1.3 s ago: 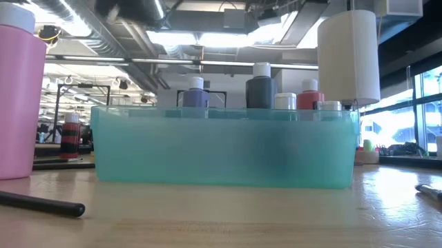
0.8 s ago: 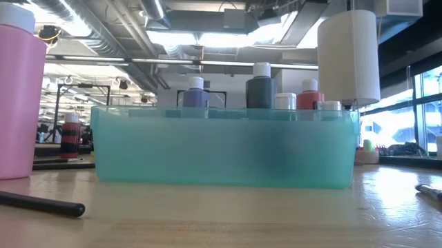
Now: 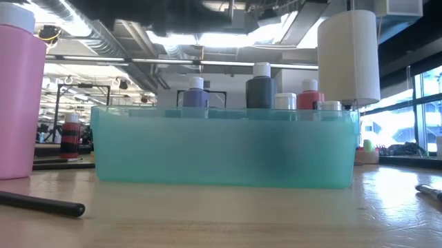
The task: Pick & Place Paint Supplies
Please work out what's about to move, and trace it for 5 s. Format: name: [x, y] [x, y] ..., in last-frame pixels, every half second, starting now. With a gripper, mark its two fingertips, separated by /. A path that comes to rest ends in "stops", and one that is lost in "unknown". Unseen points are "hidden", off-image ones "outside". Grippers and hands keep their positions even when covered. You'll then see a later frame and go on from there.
thin black paintbrush: hidden hidden hidden [253, 11] [255, 5] [256, 3] [257, 4] [263, 5] [268, 6] hidden hidden
robot's left gripper: [231, 25]/[231, 25] [213, 53]/[213, 53] [216, 40]/[216, 40] [223, 21]/[222, 21] [229, 7]/[229, 8] [229, 7]/[229, 7] [229, 7]/[229, 7] [231, 5]/[230, 7] outside/[230, 0] outside/[207, 7] [204, 48]/[203, 52]
robot's right gripper: outside outside outside outside/[265, 12] [246, 2]/[257, 16] [239, 3]/[250, 16] [247, 12]/[250, 16] [254, 20]/[256, 21] [261, 17]/[262, 18] [329, 3]/[330, 4] outside

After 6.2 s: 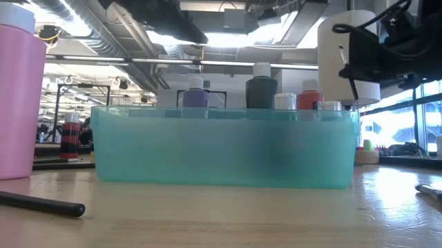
thin black paintbrush: [349, 73] [348, 76] [342, 73] [345, 42] [348, 10] [354, 16] [362, 32] [370, 47] [382, 31] [396, 7] [361, 2]
robot's left gripper: [208, 42]/[204, 40] [213, 27]/[209, 22] [211, 31]/[207, 27] [208, 35]/[203, 31] [209, 34]/[204, 29] [206, 38]/[201, 34] [208, 35]/[203, 31] [212, 30]/[208, 25] [211, 31]/[207, 26] [211, 32]/[207, 27] [207, 36]/[203, 31]
robot's right gripper: [340, 74]/[341, 74] [339, 80]/[341, 80] [333, 75]/[335, 75] [330, 57]/[332, 57] [335, 19]/[337, 19] [360, 10]/[361, 11] [363, 50]/[364, 50] [362, 55]/[362, 56] [369, 8]/[369, 9] outside outside

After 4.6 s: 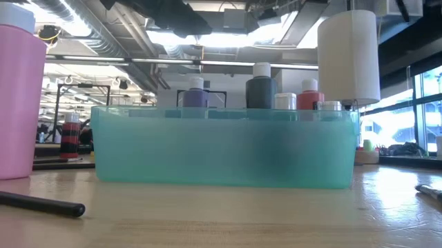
thin black paintbrush: [399, 2] [351, 2] [318, 2] [331, 10] [321, 39] [322, 64] [321, 80] [321, 88] [320, 91] hidden hidden
robot's left gripper: [211, 32]/[207, 27] [206, 37]/[201, 32] [198, 45]/[191, 40] stops
robot's right gripper: outside outside outside outside/[315, 0] [312, 42]/[313, 42] [316, 71]/[317, 71] [312, 84]/[314, 85] [312, 90]/[314, 91] [312, 91]/[314, 92] [309, 84]/[317, 88] [308, 43]/[313, 50]

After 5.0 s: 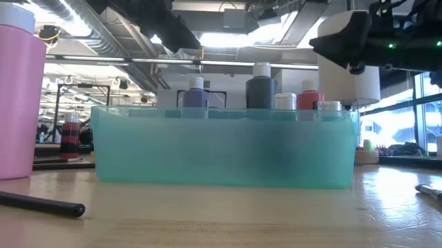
robot's right gripper: [308, 43]/[313, 50] [309, 41]/[311, 47] [289, 58]/[294, 62] [301, 69]/[306, 75] [303, 77]/[308, 81] [303, 76]/[308, 81] [305, 73]/[310, 77] [307, 76]/[313, 79] [306, 84]/[311, 88] [301, 90]/[306, 93] [302, 90]/[305, 92]

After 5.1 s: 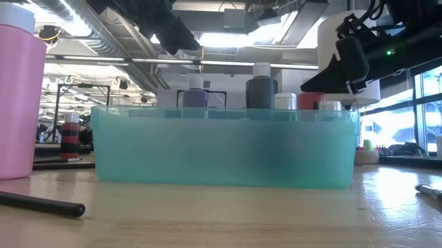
red paint bottle with white cap: [309, 126] [306, 105] [306, 70] [306, 55] [303, 61] [300, 68] [296, 65] [288, 76] [287, 82] [287, 89] [287, 91]
black paint bottle with white cap: [261, 119] [261, 119] [261, 119] [261, 119] [261, 119] [261, 119] [261, 119] [255, 119] stops
robot's left gripper: [198, 47]/[192, 40] [195, 47]/[189, 39] [192, 50]/[186, 42] [192, 50]/[186, 43] [194, 47]/[188, 39] [207, 62]/[201, 56] [222, 93]/[218, 90] stops
robot's right gripper: [302, 91]/[305, 92] [295, 67]/[298, 69] [297, 26]/[300, 30] [300, 14]/[301, 21] [292, 25]/[293, 31] [290, 27]/[291, 33] [287, 24]/[289, 31] [277, 34]/[279, 40] [273, 46]/[274, 51] [274, 48]/[275, 53] [275, 50]/[276, 56]

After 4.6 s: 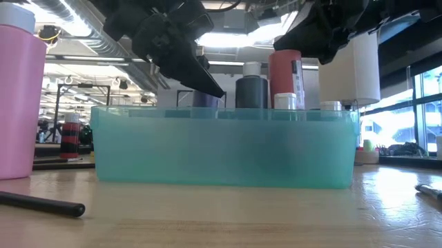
red paint bottle with white cap: [287, 90] [287, 92] [287, 96] [286, 108] [285, 117] stops
robot's left gripper: [222, 96]/[217, 93] [221, 97]/[217, 94] [221, 97]/[216, 94] [219, 99]/[215, 96] [219, 99]/[215, 96] [215, 95]/[210, 92] [198, 61]/[192, 54] [130, 86]/[128, 79] [122, 117]/[123, 113] [124, 137]/[125, 136] [121, 141]/[122, 142]
robot's right gripper: [274, 49]/[275, 55] [275, 51]/[276, 57] [276, 56]/[277, 61] [272, 70]/[274, 75] [271, 69]/[274, 74] [272, 61]/[275, 68] [276, 49]/[279, 55] [279, 39]/[282, 46] stops

